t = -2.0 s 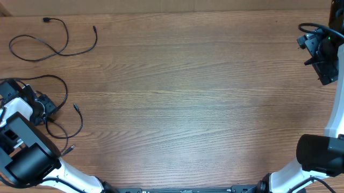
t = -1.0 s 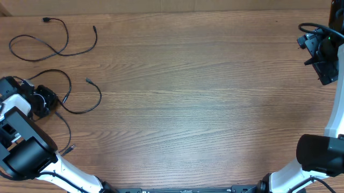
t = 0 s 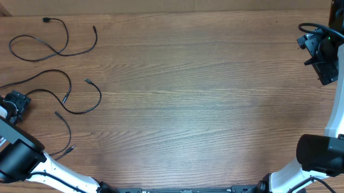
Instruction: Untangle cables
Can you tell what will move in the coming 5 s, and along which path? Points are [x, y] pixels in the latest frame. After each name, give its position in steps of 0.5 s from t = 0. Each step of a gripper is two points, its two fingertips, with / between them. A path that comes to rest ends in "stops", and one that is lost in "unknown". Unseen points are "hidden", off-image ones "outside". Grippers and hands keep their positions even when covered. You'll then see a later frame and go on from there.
robot's left gripper: [15, 116]/[26, 100] [8, 105]/[16, 94] [9, 105]/[18, 93] [7, 108]/[10, 103] [8, 119]/[8, 119] [3, 111]/[3, 110] [15, 95]/[15, 95] [6, 89]/[6, 89] [2, 81]/[11, 68] outside outside/[0, 127]

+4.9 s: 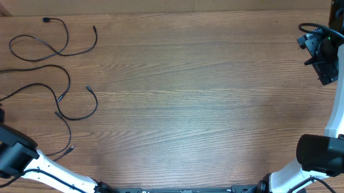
robot's left gripper: outside/[1, 123] outside outside outside [9, 85]/[17, 56] [115, 66]/[138, 56] [161, 66]/[187, 71] [162, 69]/[189, 74] stops

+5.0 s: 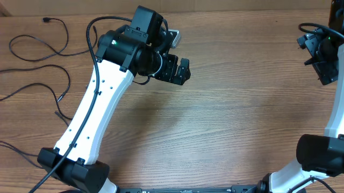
robot's right gripper: [306, 50]/[323, 77] [306, 50]/[323, 77] [296, 48]/[312, 75] [260, 51]/[286, 72] [252, 92]/[284, 107] [253, 93]/[286, 106] [267, 96]/[303, 98] [251, 111]/[286, 101] [243, 113]/[274, 103] [246, 108]/[275, 104] [249, 108]/[278, 107]

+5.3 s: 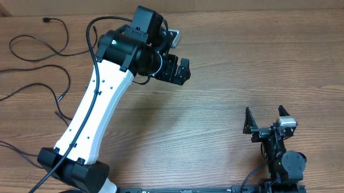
robot's left gripper: [162, 70]/[189, 75] [162, 70]/[189, 75] [162, 70]/[189, 75] [159, 73]/[187, 79] [151, 87]/[178, 96] [127, 93]/[153, 99] [111, 105]/[138, 112] [105, 111]/[133, 117] [97, 112]/[125, 113] [92, 114]/[121, 113] [92, 114]/[121, 113]

